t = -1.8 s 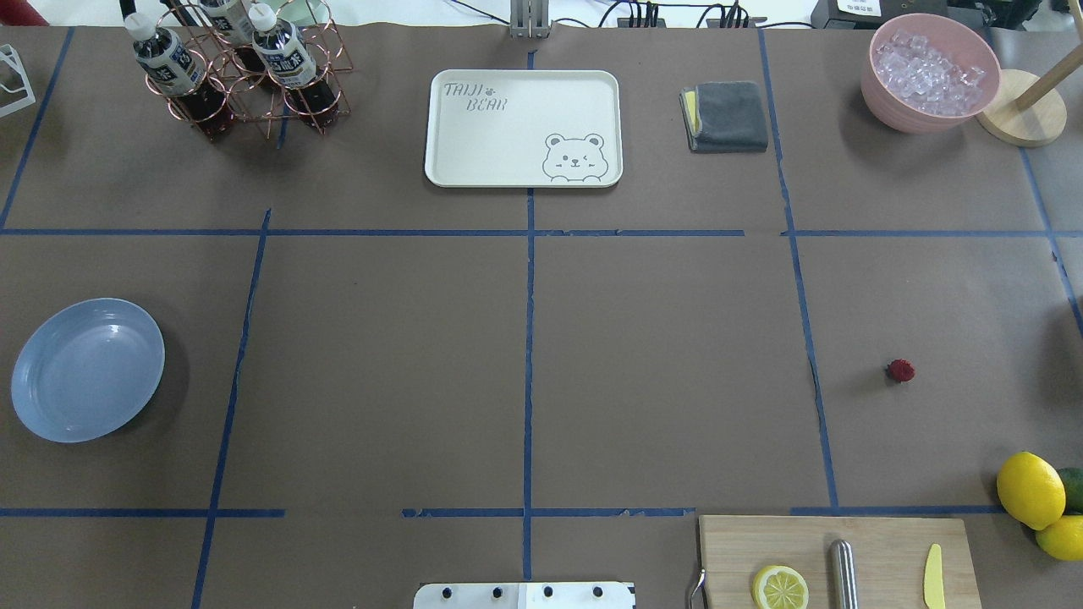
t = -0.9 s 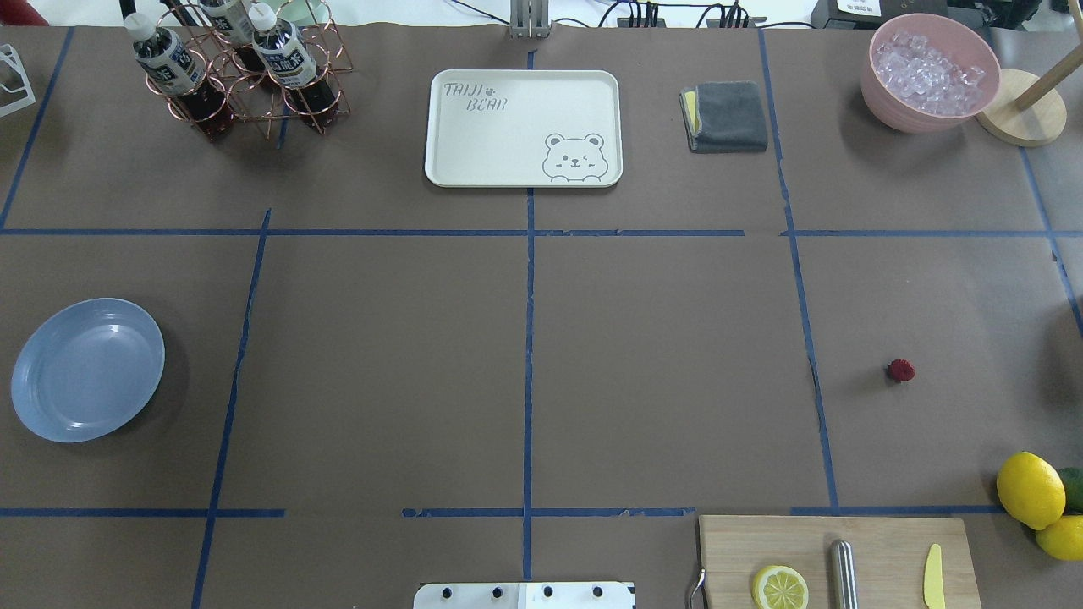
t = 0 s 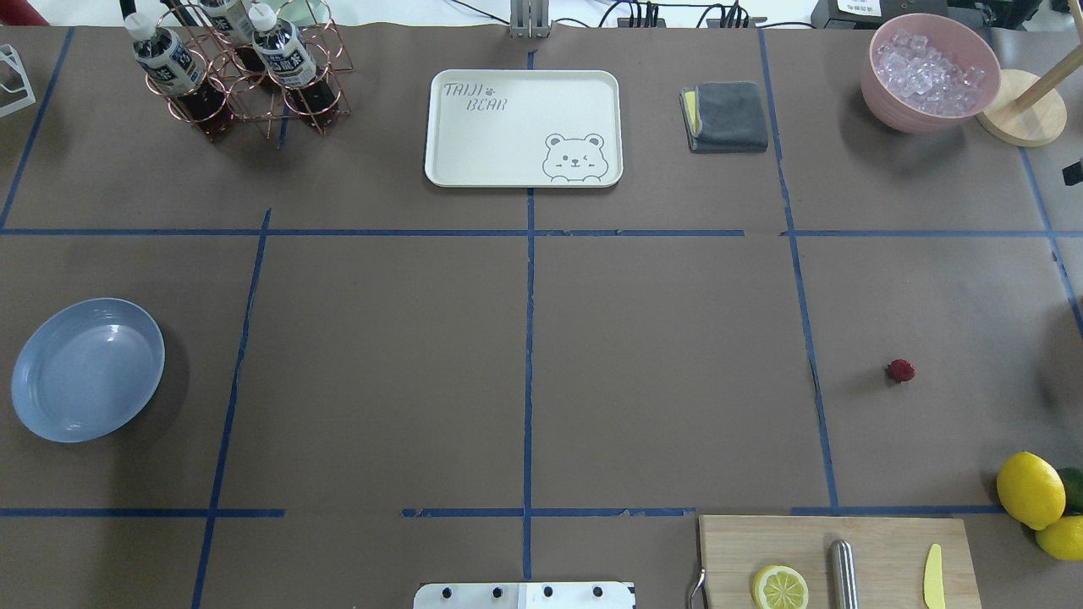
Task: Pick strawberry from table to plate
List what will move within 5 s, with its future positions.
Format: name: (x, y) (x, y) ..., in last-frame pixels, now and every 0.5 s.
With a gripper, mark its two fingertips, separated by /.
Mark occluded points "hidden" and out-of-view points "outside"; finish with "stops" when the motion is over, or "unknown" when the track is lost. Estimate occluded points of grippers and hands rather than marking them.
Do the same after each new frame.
blue plate: (88, 370) (88, 370) (88, 370) (88, 370) (88, 370) (91, 371) (106, 375) (143, 301) (236, 234) (393, 246) (491, 294)
robot's left gripper: outside outside outside/(25, 352) outside/(41, 364) (6, 373)/(43, 369) (21, 373)/(36, 372) (38, 369)/(42, 368) (33, 327)/(36, 326) (204, 247)/(207, 246) (388, 292)/(391, 290) (448, 344)/(451, 342)
robot's right gripper: (1067, 179)/outside (1041, 181)/outside (1039, 183)/outside (1038, 183)/outside (1038, 183)/outside (1038, 181)/outside (1039, 183)/outside (1033, 191)/outside (973, 210)/(1035, 216) (904, 250)/(964, 256) (889, 291)/(950, 293)

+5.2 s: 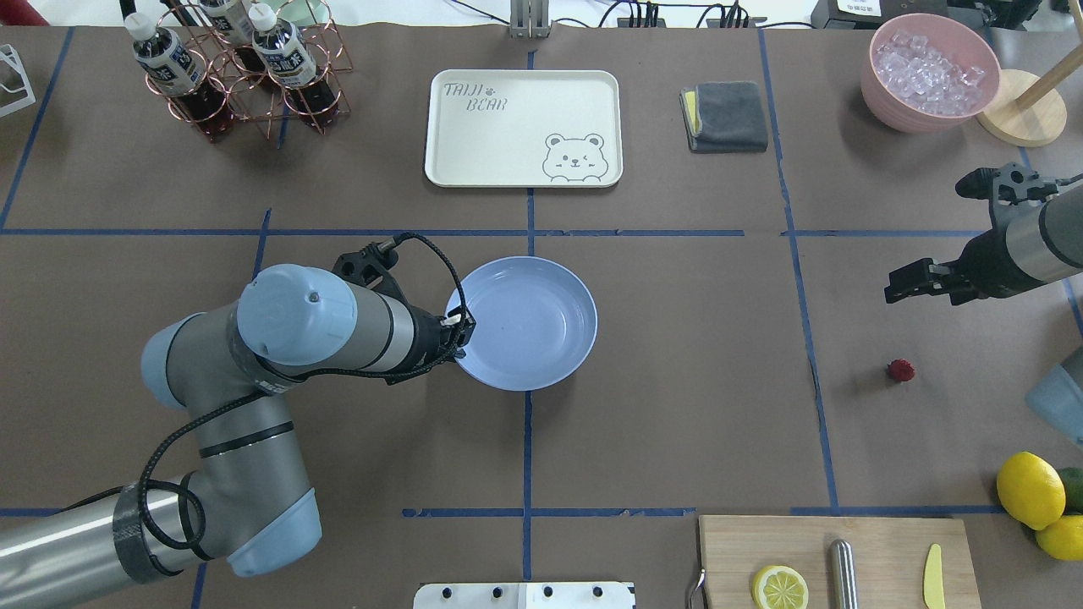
blue plate: (521, 323) (536, 357) (539, 366) stops
red strawberry: (900, 370) (900, 370) (900, 370) (900, 370) (900, 370) (901, 370) (901, 368) (883, 349) (759, 305) (644, 319) (567, 343)
robot's left gripper: (460, 363)/(463, 361) (467, 393)/(478, 386) (431, 368)/(485, 338) (397, 321)/(456, 290) (389, 309)/(448, 279) (388, 307)/(446, 278) (385, 302)/(443, 272) (352, 267)/(412, 239) (253, 223)/(317, 208) (135, 192)/(203, 194) (50, 172)/(121, 182)
robot's right gripper: (888, 303)/(948, 304) (882, 319)/(943, 318) (865, 334)/(926, 333) (867, 349)/(928, 347) (874, 367)/(933, 364) (886, 369)/(916, 367) (888, 365)/(910, 364) (873, 347)/(895, 346) (764, 294)/(787, 293) (609, 311)/(634, 311) (551, 345)/(575, 343)

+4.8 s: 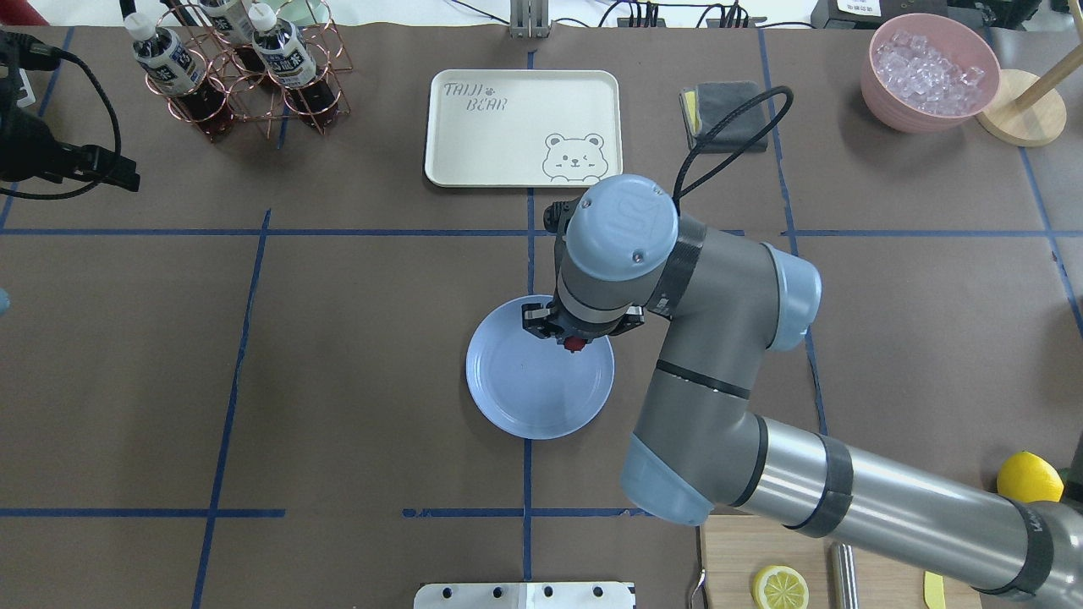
red strawberry: (574, 340) (556, 347) (543, 354) (538, 355) stops
robot's left gripper: (68, 177)/(138, 185) (13, 166)/(86, 178) outside/(43, 175) outside/(1, 185) outside outside outside outside outside outside outside
robot's right gripper: (564, 336)/(588, 335) (539, 349)/(562, 347) (533, 351)/(556, 349) (527, 352)/(550, 350) (503, 351)/(554, 350) (529, 305)/(599, 304) (709, 221)/(782, 208) (931, 180)/(999, 162) outside outside outside

